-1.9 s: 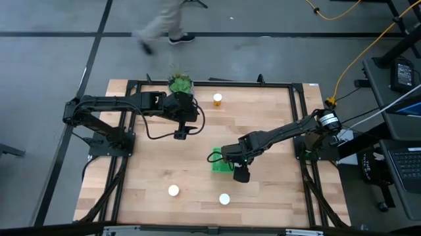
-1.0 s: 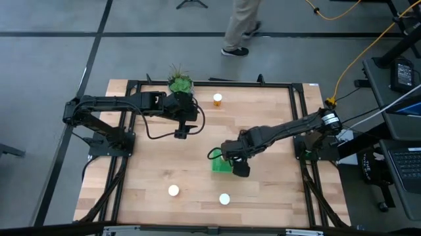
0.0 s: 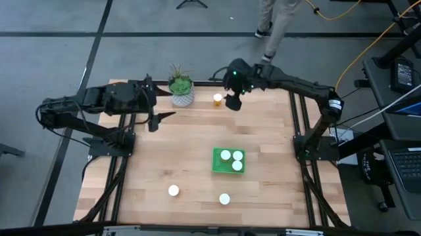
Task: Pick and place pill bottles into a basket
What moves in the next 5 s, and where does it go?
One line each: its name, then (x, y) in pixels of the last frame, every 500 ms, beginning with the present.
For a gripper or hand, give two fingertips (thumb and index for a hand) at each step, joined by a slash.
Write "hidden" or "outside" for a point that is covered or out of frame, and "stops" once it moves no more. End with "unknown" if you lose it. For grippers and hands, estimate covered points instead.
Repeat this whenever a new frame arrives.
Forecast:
human hand: outside (242, 230)/(249, 220) (237, 228)/(243, 218) (234, 228)/(239, 218) (232, 227)/(238, 217) (232, 227)/(238, 217) (232, 227)/(238, 217) stops
robot's right gripper: (224, 99)/(228, 87) (223, 99)/(225, 89) (219, 100)/(221, 90) (216, 103)/(218, 93) (216, 103)/(218, 94) (216, 105)/(218, 95) (216, 105)/(218, 95) (216, 103)/(218, 97) (217, 104)/(218, 97) (216, 105)/(218, 97) (217, 109)/(219, 100)

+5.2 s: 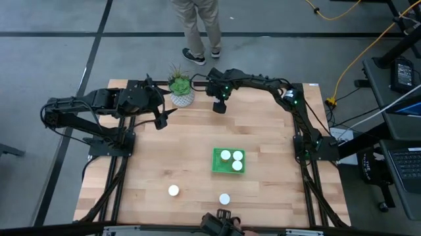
robot's left gripper: (172, 93)/(177, 108) (172, 94)/(177, 109) (172, 94)/(177, 110) (172, 94)/(177, 110) (172, 94)/(177, 110) (172, 94)/(177, 110) (170, 95)/(175, 110) (171, 98)/(175, 114) (173, 104)/(175, 121) (174, 109)/(176, 126) (173, 114)/(174, 131)
robot's right gripper: (216, 109)/(218, 100) (213, 103)/(215, 94) (216, 106)/(218, 97) (216, 104)/(217, 98) (218, 105)/(219, 99) (218, 104)/(219, 97) (216, 114)/(216, 106) (214, 130)/(214, 121) (214, 154)/(214, 144) (219, 171)/(218, 161) (218, 169)/(219, 159)

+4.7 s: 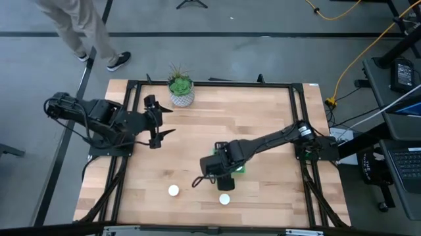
robot's left gripper: (173, 112)/(176, 129) (173, 114)/(174, 131) (174, 113)/(176, 131) (175, 113)/(177, 130) (176, 114)/(178, 132) (176, 114)/(179, 131) (176, 114)/(179, 131) (176, 114)/(179, 131) (176, 114)/(178, 131) (174, 114)/(175, 132) (170, 140)/(166, 156)
robot's right gripper: (219, 174)/(219, 163) (224, 167)/(226, 157) (225, 168)/(226, 159) (225, 172)/(226, 162) (226, 173)/(227, 163) (225, 172)/(226, 162) (227, 174)/(228, 164) (227, 174)/(228, 164) (224, 176)/(225, 163) (219, 162)/(219, 149) (216, 127)/(221, 113)

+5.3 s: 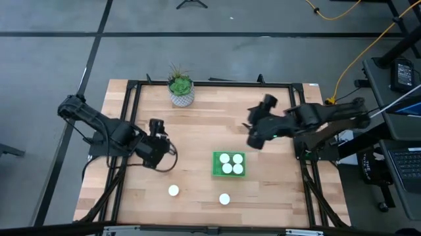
orange pill bottle with white cap: (174, 191) (174, 191) (174, 191) hidden hidden (174, 191) (174, 190) (176, 189) (178, 187) hidden (196, 152)
robot's left gripper: (168, 137)/(166, 152) (166, 148)/(167, 163) (169, 171)/(172, 188) (172, 177)/(175, 196) (175, 184)/(178, 202) (173, 181)/(177, 199) (174, 183)/(176, 197) (175, 184)/(177, 194) (177, 181)/(179, 190) (185, 165)/(186, 174) (198, 145)/(199, 154)
robot's right gripper: (242, 123)/(248, 110) (253, 127)/(257, 115) (253, 128)/(256, 115) (252, 129)/(254, 116) (250, 130)/(253, 117) stops

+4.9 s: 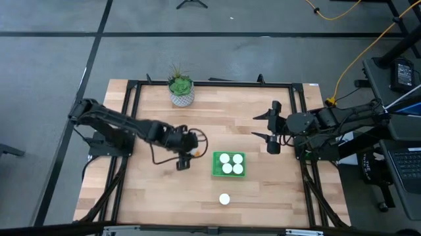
orange pill bottle with white cap: (193, 151) (203, 155) (213, 159) (215, 159) (214, 155) stops
robot's left gripper: (193, 148)/(194, 157) (209, 146)/(208, 155) (215, 155)/(214, 164) (215, 155)/(214, 164) (213, 152)/(212, 161) stops

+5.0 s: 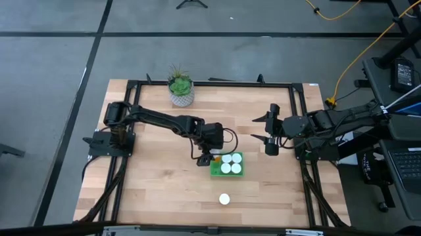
robot's left gripper: (217, 151)/(215, 159) (217, 154)/(215, 162) (216, 151)/(215, 159) (216, 149)/(214, 159) (219, 137)/(217, 150) (206, 108)/(208, 125) (161, 107)/(165, 122) (153, 131)/(149, 142) (154, 137)/(147, 148) stops
robot's right gripper: (251, 135)/(252, 122) (251, 135)/(252, 122) (251, 135)/(252, 122) (251, 135)/(252, 122) (251, 137)/(252, 123) (241, 164)/(239, 151) (228, 184)/(224, 172) (214, 189)/(212, 175) (228, 205)/(229, 192) (226, 206)/(228, 194) (221, 203)/(223, 191)

